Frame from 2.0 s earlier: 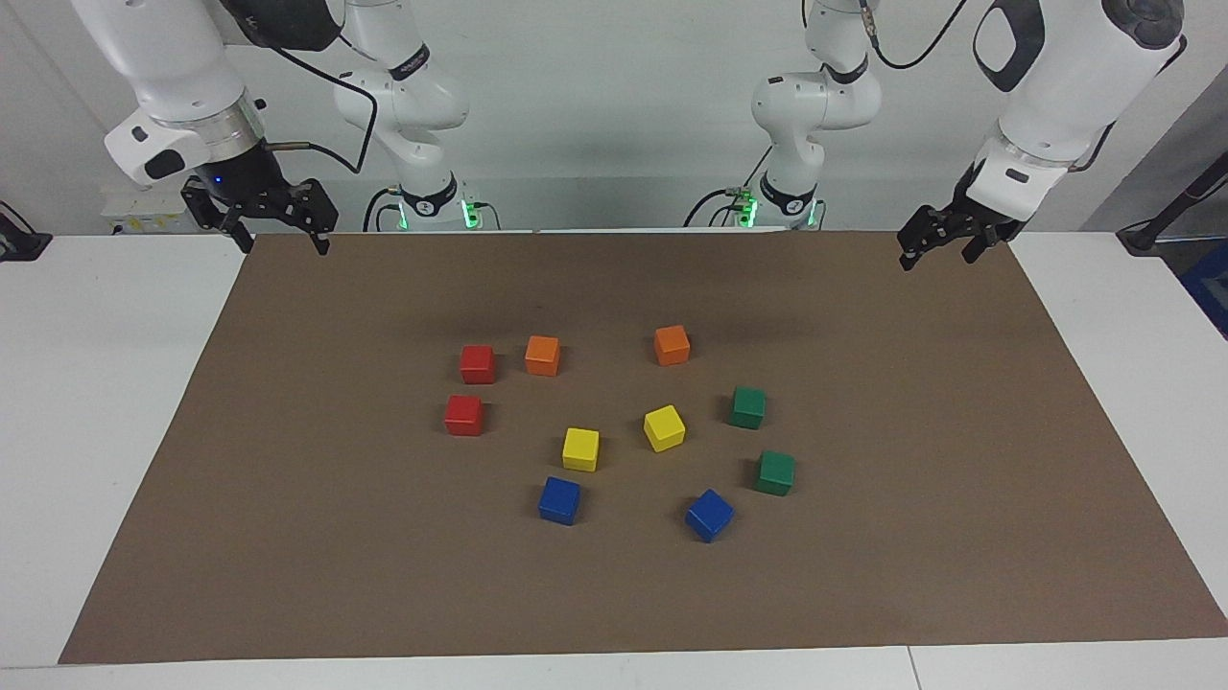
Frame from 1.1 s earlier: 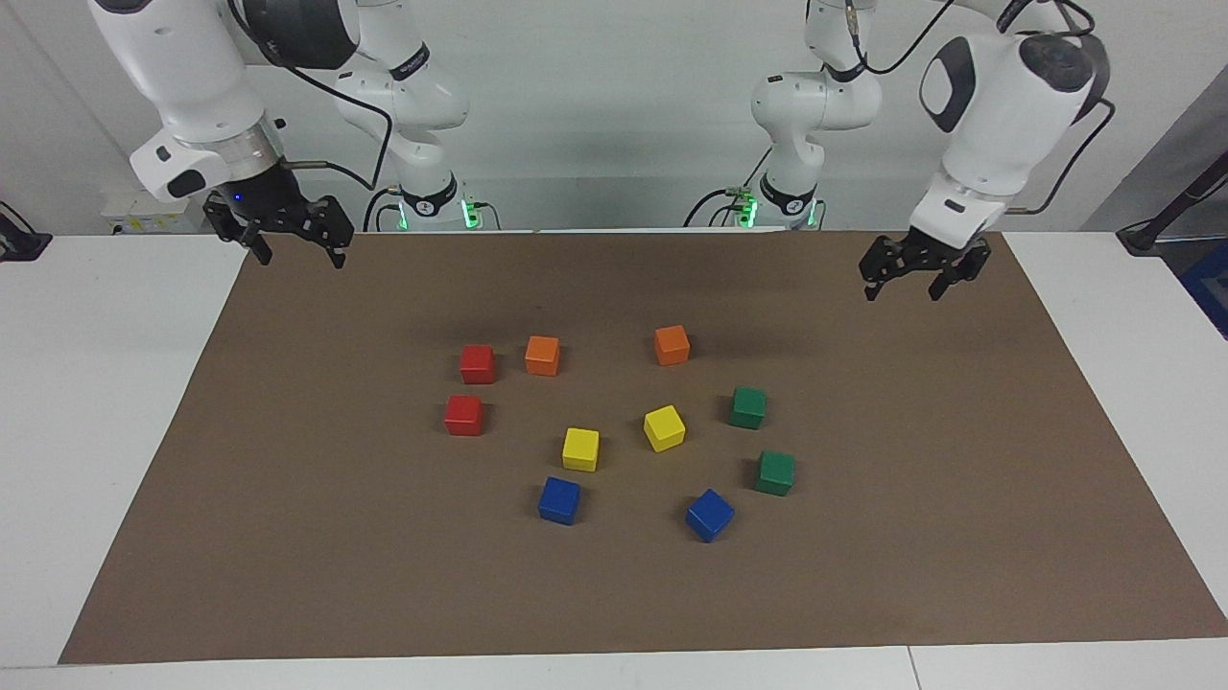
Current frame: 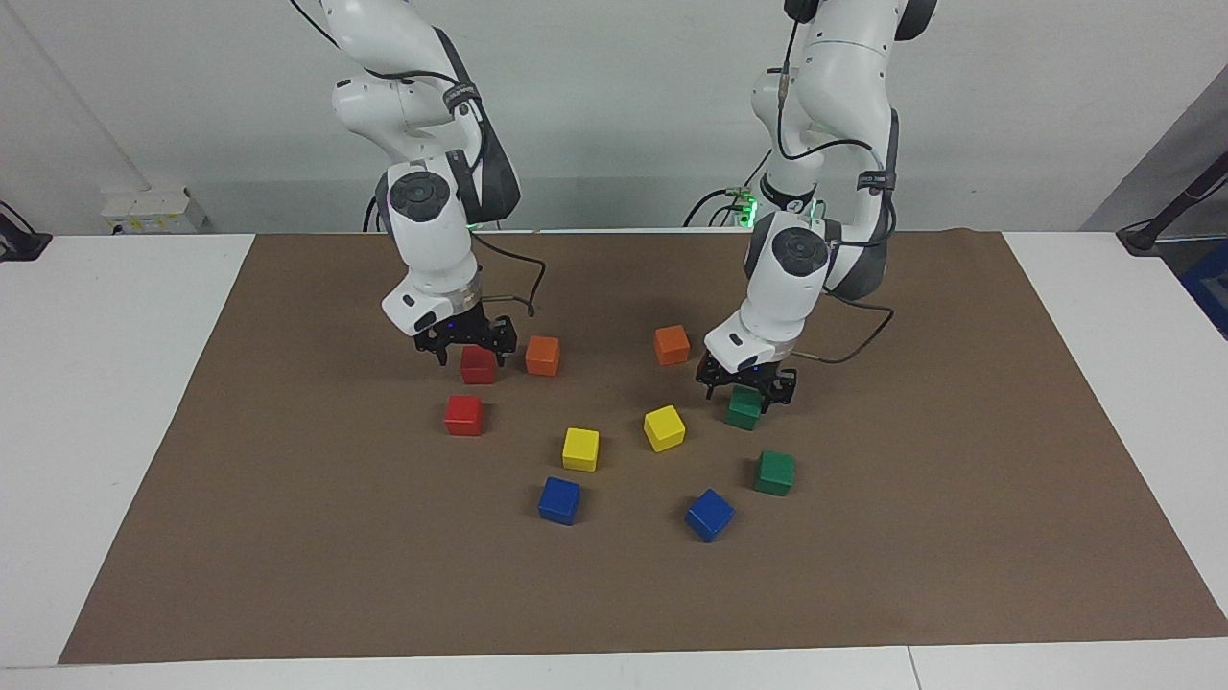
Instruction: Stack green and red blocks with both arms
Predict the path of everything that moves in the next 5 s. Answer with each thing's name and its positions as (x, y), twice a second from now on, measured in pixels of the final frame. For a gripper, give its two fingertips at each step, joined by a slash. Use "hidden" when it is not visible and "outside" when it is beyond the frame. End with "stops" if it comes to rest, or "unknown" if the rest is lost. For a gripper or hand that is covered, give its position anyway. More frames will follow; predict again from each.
red block: (478, 364) (478, 364) (478, 364) (461, 363) (341, 360) (301, 387) (316, 397) (326, 402) stops
green block: (744, 408) (744, 408) (744, 408) (758, 406) (898, 386) (962, 381) (950, 397) stops
robot's left gripper: (711, 397)/(762, 410) (712, 399)/(762, 412) (712, 404)/(758, 415) (726, 411)/(755, 418) (885, 388)/(916, 388) (936, 387)/(963, 383) (925, 409)/(952, 407) (923, 400)/(972, 401) (910, 397)/(973, 406) (760, 427)/(816, 439) (743, 449)/(797, 462)
robot's right gripper: (444, 362)/(497, 364) (454, 359)/(505, 360) (455, 363)/(503, 363) (462, 364)/(491, 365) (320, 354)/(353, 352) (289, 389)/(322, 385) (305, 402)/(337, 398) (310, 402)/(342, 399) (299, 400)/(353, 394) (345, 356)/(403, 357) (414, 389)/(472, 389)

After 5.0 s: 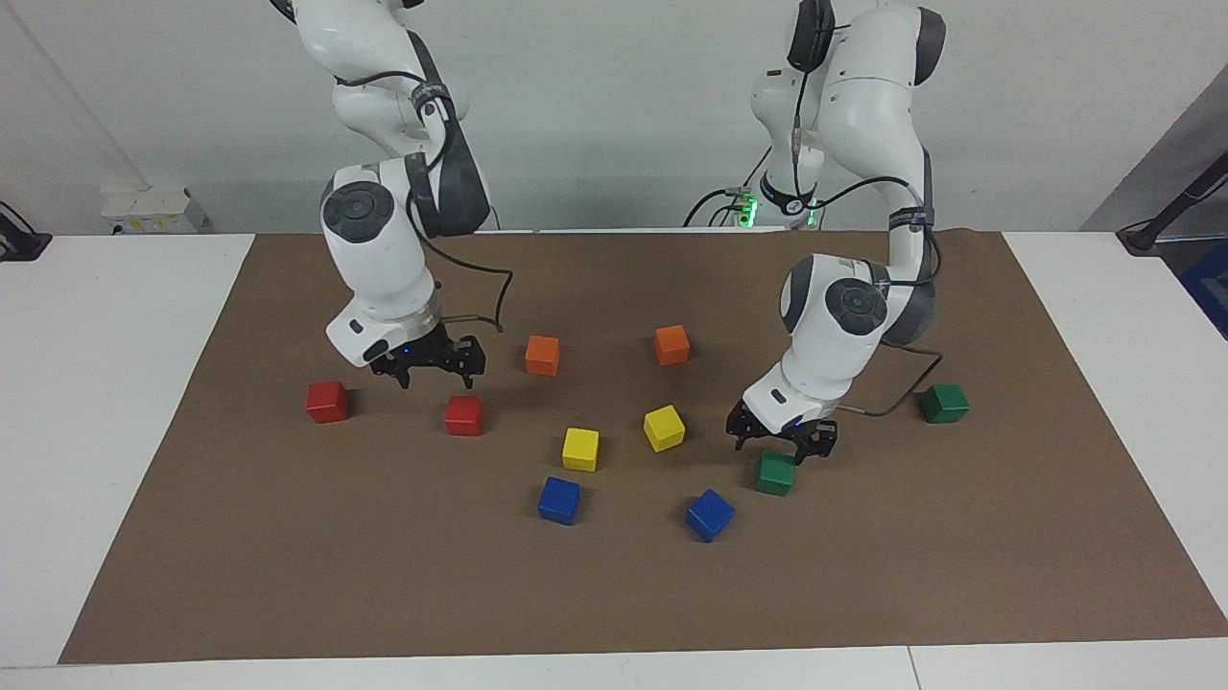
red block: (464, 414) (464, 414) (464, 414) (464, 414) (453, 408) (354, 354) (309, 366) (303, 375) (306, 380) stops
green block: (775, 471) (775, 472) (775, 473) (819, 466) (961, 390) (984, 387) (965, 389) stops
robot's left gripper: (742, 448)/(797, 461) (747, 466)/(802, 479) (751, 478)/(791, 488) (792, 475)/(825, 479) (939, 395)/(972, 396) (961, 399)/(991, 396) (940, 400)/(970, 401) (937, 398)/(977, 402) (938, 387)/(992, 393) (993, 335)/(1055, 339) (978, 268)/(1038, 265)
robot's right gripper: (409, 385)/(468, 386) (424, 403)/(480, 402) (425, 407)/(479, 406) (430, 410)/(483, 410) (440, 404)/(470, 404) (341, 348)/(376, 347) (280, 359)/(316, 351) (288, 374)/(322, 368) (290, 377)/(324, 370) (297, 377)/(330, 372) (302, 378)/(335, 373)

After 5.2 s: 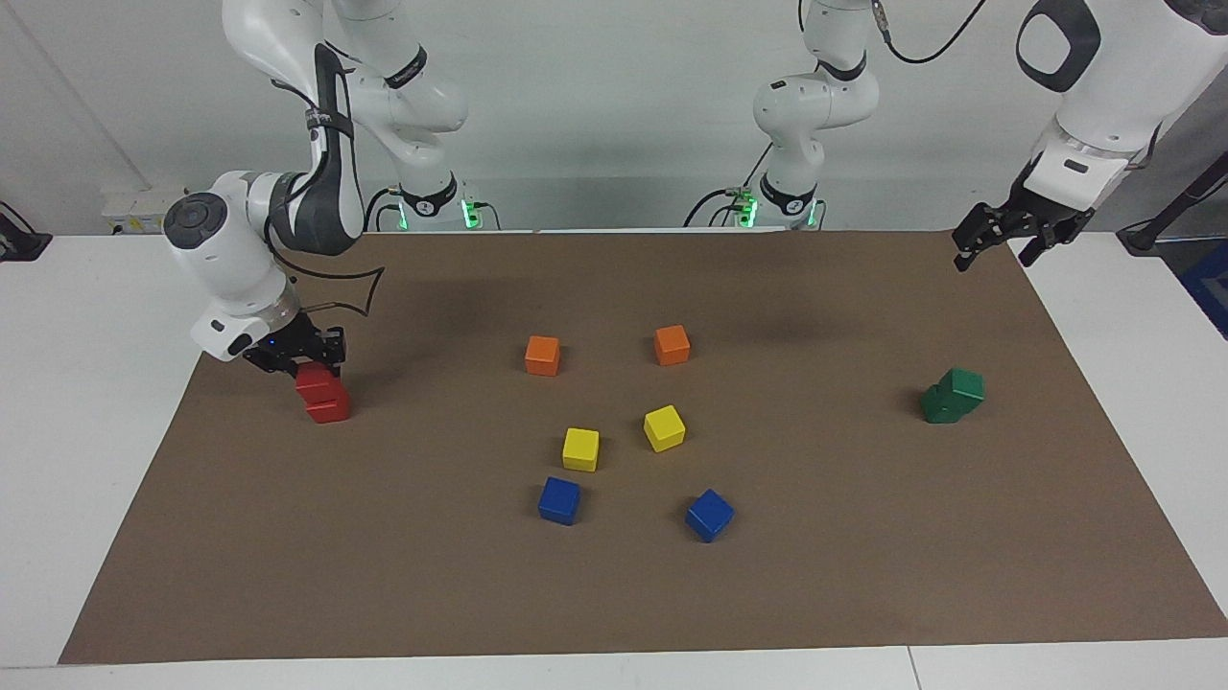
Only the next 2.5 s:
robot's left gripper: (964, 264)/(1023, 259) (931, 258)/(990, 252) (926, 254)/(985, 248) (925, 254)/(983, 250) stops

